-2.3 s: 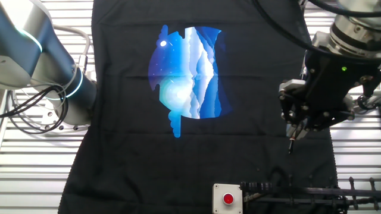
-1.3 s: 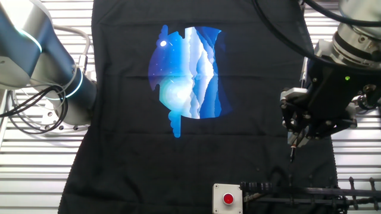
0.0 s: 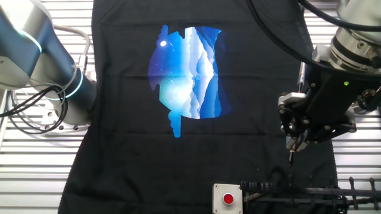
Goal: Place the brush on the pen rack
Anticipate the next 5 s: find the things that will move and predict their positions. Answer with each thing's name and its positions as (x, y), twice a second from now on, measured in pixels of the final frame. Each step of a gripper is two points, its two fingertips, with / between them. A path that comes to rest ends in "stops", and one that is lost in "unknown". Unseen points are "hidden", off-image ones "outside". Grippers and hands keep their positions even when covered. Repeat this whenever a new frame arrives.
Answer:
dark brush with copper band: (293, 149) (293, 150) (291, 151) (289, 154) (286, 156) (285, 158) (286, 160) (286, 161) stops
robot gripper: (289, 148)/(297, 150) (288, 149)/(296, 151) (287, 151)/(295, 153) (284, 153)/(292, 155) (282, 155)/(290, 157) (281, 157)/(289, 159) (281, 159)/(290, 161) (282, 160)/(290, 163) stops

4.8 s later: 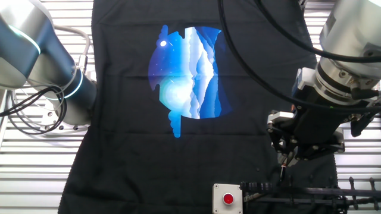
dark brush with copper band: (285, 163) (285, 163) (279, 173) (272, 184) (269, 188) stops
robot gripper: (280, 163)/(289, 165) (280, 163)/(289, 165) (278, 162)/(292, 165) (276, 160)/(295, 166) (276, 151)/(298, 158) (278, 137)/(302, 145) (279, 122)/(305, 133) (275, 109)/(296, 118) (267, 96)/(283, 102) (264, 100)/(279, 107) (261, 105)/(275, 111)

